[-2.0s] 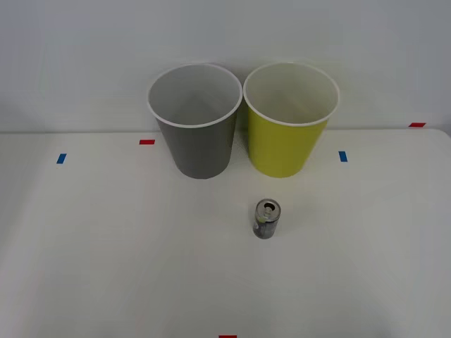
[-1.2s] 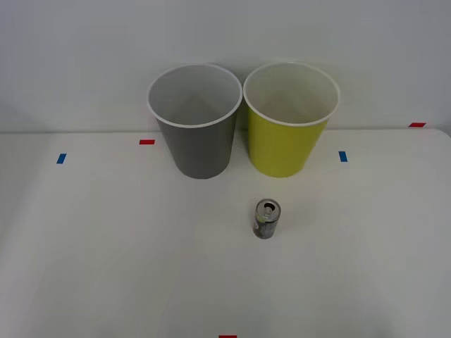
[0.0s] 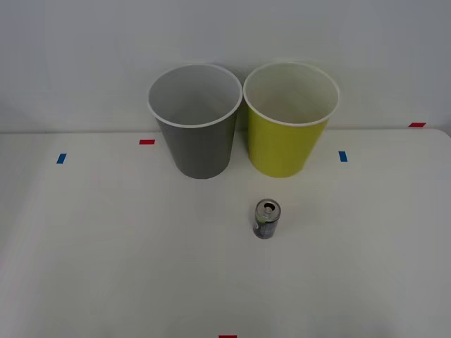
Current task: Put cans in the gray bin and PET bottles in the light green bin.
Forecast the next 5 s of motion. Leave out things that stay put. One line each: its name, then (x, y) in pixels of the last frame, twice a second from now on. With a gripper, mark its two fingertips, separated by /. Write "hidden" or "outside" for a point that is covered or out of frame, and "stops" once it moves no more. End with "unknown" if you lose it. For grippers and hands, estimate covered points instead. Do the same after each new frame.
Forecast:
robot's right gripper: outside outside outside outside outside (347, 327)/(403, 311) (317, 287)/(366, 269) (293, 264)/(338, 245) (273, 245)/(314, 225) (258, 228)/(298, 208) (253, 221)/(292, 202)

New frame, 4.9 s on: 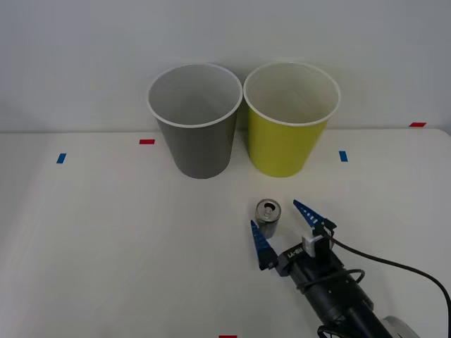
black and silver drink can: (266, 218) (266, 218) (266, 218) (271, 217) (272, 214) (263, 181) (254, 147) (238, 114) (217, 81) (204, 70) (192, 58)
robot's right gripper: (253, 221)/(293, 202) (248, 219)/(286, 200) (246, 215)/(282, 197) (260, 207)/(267, 204) (263, 201)/(264, 201) (266, 186)/(268, 185) (247, 145)/(249, 144) (219, 89)/(221, 88) (201, 62)/(203, 61) (198, 52)/(200, 52) (166, 34)/(168, 33)

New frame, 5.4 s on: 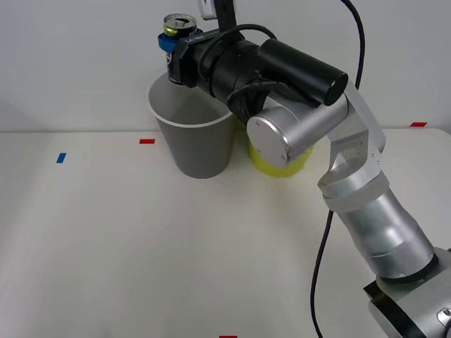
robot's right gripper: (166, 30)/(168, 30) (169, 32)/(171, 31) (170, 29)/(171, 28) (172, 30)/(176, 28) (157, 33)/(189, 21) (183, 51)/(216, 39) (228, 97)/(260, 86) (257, 139)/(287, 131) (267, 158)/(297, 151) (301, 198)/(330, 193) (320, 237)/(351, 232)

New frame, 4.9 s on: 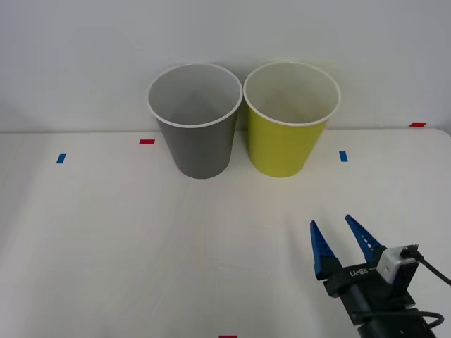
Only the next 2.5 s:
robot's right gripper: (314, 222)/(345, 217) (333, 271)/(366, 266) (354, 308)/(392, 305) (367, 326)/(408, 326) stops

